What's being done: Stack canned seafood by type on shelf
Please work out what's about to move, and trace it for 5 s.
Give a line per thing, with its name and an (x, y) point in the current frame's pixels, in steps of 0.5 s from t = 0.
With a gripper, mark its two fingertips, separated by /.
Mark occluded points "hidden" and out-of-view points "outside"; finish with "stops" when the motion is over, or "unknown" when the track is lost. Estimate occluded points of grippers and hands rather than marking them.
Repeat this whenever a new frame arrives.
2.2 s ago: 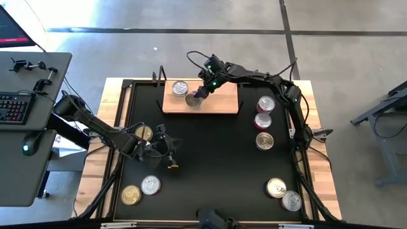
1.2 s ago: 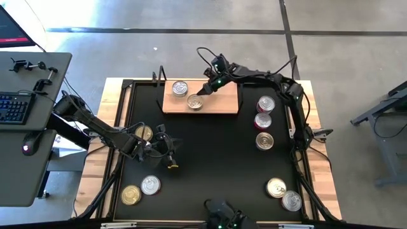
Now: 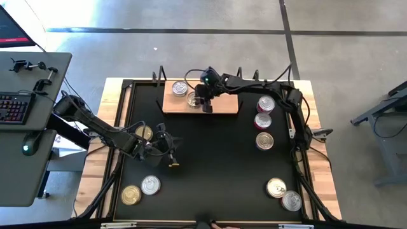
right gripper: (197, 106)/(196, 95) (200, 104)/(198, 93) (202, 102)/(201, 92) (201, 103)/(201, 91) (200, 102)/(201, 91) (201, 101)/(203, 89) (199, 111)/(201, 101) (200, 111)/(202, 101) (201, 107)/(203, 97) (201, 104)/(204, 93) (199, 101)/(202, 90)

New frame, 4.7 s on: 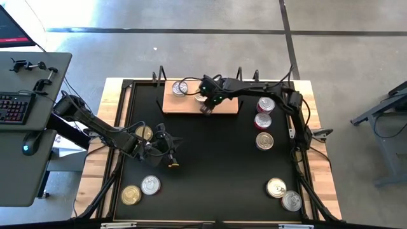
left gripper: (184, 138)/(184, 141) (184, 138)/(184, 141) (184, 138)/(184, 141) (184, 138)/(184, 141) (184, 139)/(184, 141) (184, 139)/(184, 141) (184, 140)/(184, 142) (184, 142)/(184, 145) (188, 145)/(188, 149) (193, 146)/(193, 149) (193, 146)/(194, 149)
right gripper: (201, 102)/(204, 92) (197, 101)/(201, 89) (196, 97)/(201, 86) (198, 94)/(202, 85) (199, 95)/(203, 85) (200, 94)/(205, 85) (215, 114)/(218, 103) (237, 142)/(238, 129) (248, 142)/(248, 130) (255, 119)/(260, 106) (258, 114)/(265, 100)

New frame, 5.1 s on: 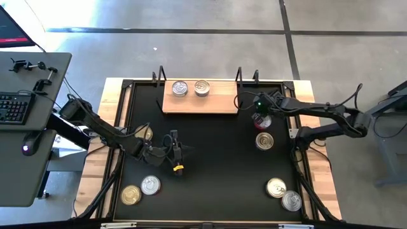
red can with silver lid: hidden hidden hidden hidden hidden (226, 160) (215, 158) (212, 157) (212, 157) (213, 154) (212, 152)
left gripper: (193, 146)/(194, 149) (193, 146)/(194, 149) (193, 146)/(194, 149) (193, 146)/(194, 149) (194, 148)/(194, 152) (196, 149)/(196, 156) (204, 148)/(201, 162) (209, 150)/(205, 166) (207, 150)/(204, 166) (212, 147)/(208, 162) (211, 145)/(207, 161)
right gripper: (259, 114)/(265, 100) (259, 114)/(265, 100) (247, 130)/(251, 116) (233, 151)/(233, 137) (229, 166)/(226, 151) (230, 169)/(227, 152) (218, 166)/(219, 150) (217, 166)/(219, 149) (220, 167)/(221, 151) (222, 166)/(220, 156) (219, 166)/(217, 154)

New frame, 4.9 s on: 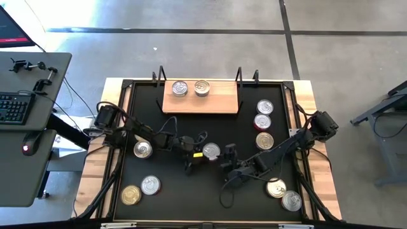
red can with silver lid: (211, 152) (213, 152) (214, 151) (215, 137) (214, 107) hidden hidden hidden hidden (228, 91) (228, 91)
left gripper: (211, 145)/(207, 161) (212, 145)/(208, 160) (210, 144)/(205, 158) (195, 135)/(192, 149) (184, 137)/(185, 149) (183, 137)/(184, 149) (182, 137)/(183, 149) (182, 137)/(183, 149) (182, 137)/(183, 149) (181, 139)/(182, 150) (178, 140)/(178, 148)
right gripper: (219, 167)/(218, 155) (218, 163)/(217, 149) (216, 159)/(217, 144) (214, 145)/(218, 130) (211, 115)/(217, 101) (211, 111)/(219, 98) (213, 104)/(222, 91) (217, 99)/(228, 86) (221, 98)/(232, 86) (216, 108)/(227, 94) (226, 113)/(234, 99)

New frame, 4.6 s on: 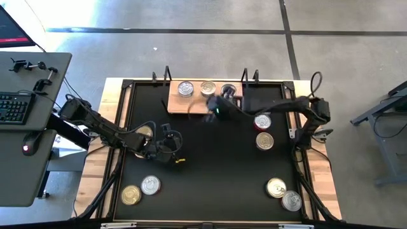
left gripper: (181, 139)/(181, 150) (177, 140)/(177, 148) (173, 140)/(173, 146) (172, 141)/(172, 144) (178, 141)/(178, 144) (187, 141)/(187, 143) (191, 141)/(191, 143) (194, 140)/(194, 142) (186, 137)/(187, 140) (167, 140)/(172, 142) (144, 146)/(156, 146)
right gripper: (215, 110)/(226, 96) (228, 113)/(237, 100) (241, 117)/(247, 104) (246, 119)/(249, 110) (241, 123)/(242, 120) (241, 131)/(242, 129) (240, 138)/(241, 135) (235, 144)/(238, 139) (226, 145)/(230, 139) (219, 143)/(223, 137) (216, 142)/(219, 136)

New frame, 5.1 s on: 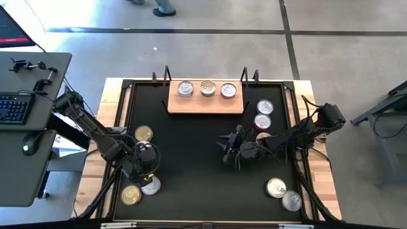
red can with silver lid: (262, 122) (262, 122) (262, 122) (262, 122) (259, 123) (255, 126) (250, 129) (249, 130) stops
gold-lidded pull-tab can: (265, 141) (265, 141) (265, 141) (265, 141) (263, 144) (261, 147) (259, 151) stops
left gripper: (139, 147)/(153, 147) (162, 151)/(169, 155) (185, 155)/(186, 163) (184, 155)/(185, 164) (182, 155)/(183, 164) (178, 155)/(180, 164) (175, 155)/(176, 164) (174, 155)/(176, 164) (174, 155)/(176, 164) (174, 155)/(176, 164) (182, 158)/(183, 164)
right gripper: (215, 142)/(218, 136) (231, 137)/(233, 129) (247, 133)/(248, 122) (254, 120)/(260, 108) (257, 120)/(264, 106) (258, 128)/(263, 114) (258, 136)/(262, 121) (257, 138)/(262, 123) (256, 138)/(262, 124) (255, 137)/(261, 125) (241, 150)/(245, 137)

